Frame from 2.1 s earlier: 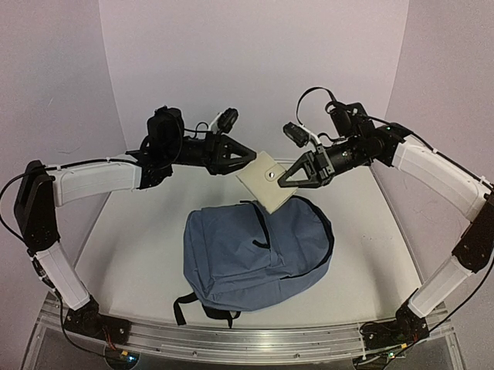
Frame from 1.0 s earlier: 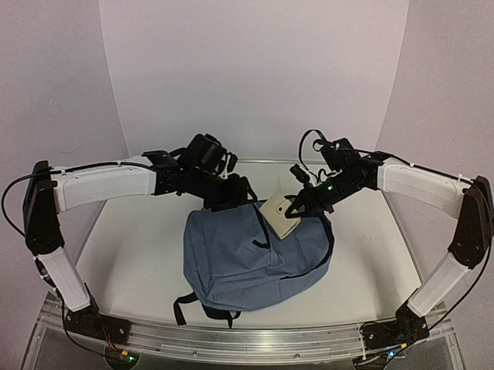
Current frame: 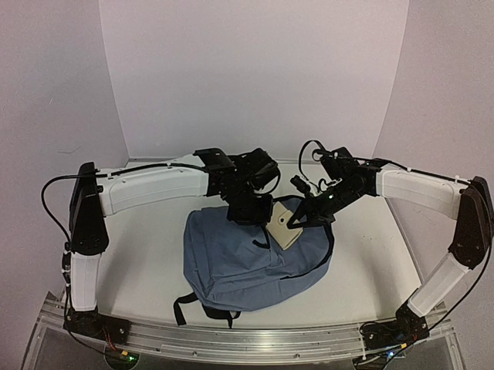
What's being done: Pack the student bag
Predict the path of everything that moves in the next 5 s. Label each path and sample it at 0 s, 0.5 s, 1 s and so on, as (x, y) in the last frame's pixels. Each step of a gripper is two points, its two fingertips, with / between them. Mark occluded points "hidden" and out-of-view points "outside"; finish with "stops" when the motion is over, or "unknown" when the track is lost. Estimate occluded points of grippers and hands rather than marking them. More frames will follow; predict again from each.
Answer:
cream wallet with snap button: (283, 226) (282, 223) (281, 220) (282, 217) (286, 214) (287, 212) (285, 211) (284, 210) (288, 207) (288, 207) (284, 211)
robot's left gripper: (259, 224)/(266, 224) (258, 223)/(258, 223) (240, 217)/(250, 218) (234, 218)/(246, 219) (241, 219)/(259, 220) (246, 226)/(259, 227) (237, 226)/(237, 226) (236, 220)/(248, 221) (240, 230)/(259, 233) (240, 232)/(240, 232) (235, 215)/(235, 215)
robot's right gripper: (290, 226)/(290, 226) (290, 224)/(291, 225) (288, 219)/(289, 219) (290, 217)/(291, 217) (294, 214)/(294, 214) (296, 212)/(297, 212) stops

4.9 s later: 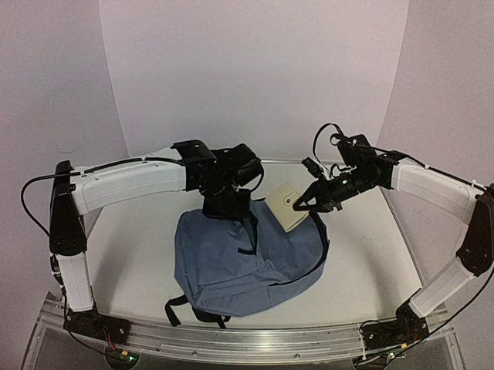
cream wallet with snap button: (288, 207) (272, 222) (258, 231) (249, 233) hidden hidden (239, 234) (239, 235) (239, 237) hidden hidden
robot's left gripper: (235, 217)/(236, 217) (235, 214)/(235, 214) (239, 214)/(239, 214) (244, 215)/(244, 215) (245, 210)/(245, 210) (244, 208)/(244, 208) (240, 207)/(240, 207) (240, 209)/(240, 209) (245, 215)/(245, 215) (235, 216)/(254, 213) (229, 214)/(245, 220)
robot's right gripper: (295, 208)/(296, 208) (283, 221)/(283, 222) (264, 231)/(265, 232) (255, 231)/(255, 232) (248, 223)/(248, 224) (232, 223)/(233, 225) (251, 208)/(257, 215) (263, 218)/(271, 220) (257, 230)/(258, 231) (253, 221)/(256, 223) (272, 215)/(278, 217)

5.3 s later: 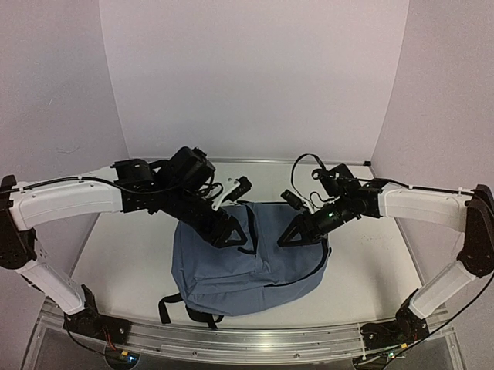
blue backpack: (245, 258) (245, 258) (245, 258) (245, 258) (245, 258) (245, 258) (245, 259) (245, 259) (241, 254) (237, 248) (233, 244)
robot's left gripper: (233, 232)/(245, 242) (245, 248)/(251, 251) (249, 251)/(255, 253) (238, 257)/(251, 261) (241, 258)/(249, 260) (246, 258)/(254, 260) (248, 263)/(254, 267) (247, 261)/(247, 261) (241, 253)/(241, 253) (235, 231)/(235, 231) (236, 227)/(237, 227)
robot's right gripper: (279, 244)/(284, 244) (276, 253)/(280, 252) (274, 256)/(278, 255) (270, 263)/(274, 260) (265, 263)/(269, 261) (262, 262)/(267, 261) (260, 263)/(264, 262) (258, 263)/(264, 261) (255, 263)/(260, 261) (258, 262)/(263, 259) (263, 265)/(270, 255)

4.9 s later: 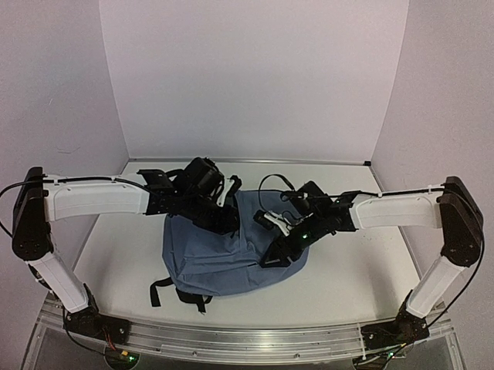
blue backpack: (233, 244) (233, 244) (234, 244) (235, 244) (235, 243) (235, 243) (235, 243) (246, 236) (257, 230) stops
robot's left gripper: (236, 227)/(236, 227) (237, 224)/(237, 224) (228, 208)/(228, 208) (223, 195)/(223, 195) (229, 191)/(229, 191) (188, 177)/(211, 170) (159, 230)/(186, 217) (189, 248)/(200, 242) (212, 201)/(215, 199) (187, 204)/(204, 194) (203, 238)/(221, 227)
robot's right gripper: (261, 265)/(269, 256) (271, 264)/(272, 263) (274, 265)/(274, 265) (277, 268)/(277, 268) (276, 268)/(276, 268) (273, 241)/(282, 222) (277, 201)/(294, 192) (280, 224)/(292, 217) (281, 263)/(290, 254) (289, 199)/(302, 193) (289, 220)/(298, 219)

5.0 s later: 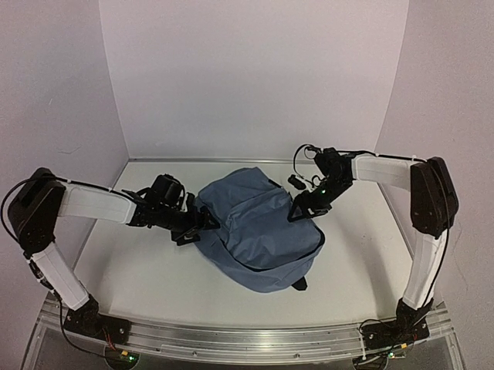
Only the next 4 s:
blue backpack: (255, 230) (260, 224) (245, 229) (245, 229) (246, 229) (246, 228) (243, 227) (240, 225) (239, 224)
robot's left gripper: (200, 238)/(219, 226) (223, 215)/(225, 214) (198, 208)/(207, 200) (193, 219)/(207, 212) (202, 223)/(202, 223) (200, 221)/(200, 221) (189, 218)/(189, 218) (186, 227)/(196, 220) (156, 189)/(181, 179)
robot's right gripper: (289, 220)/(300, 219) (293, 210)/(293, 210) (272, 232)/(275, 231) (288, 218)/(298, 218) (287, 230)/(297, 230) (296, 224)/(296, 224) (306, 217)/(306, 217) (299, 226)/(306, 227) (314, 185)/(332, 184)

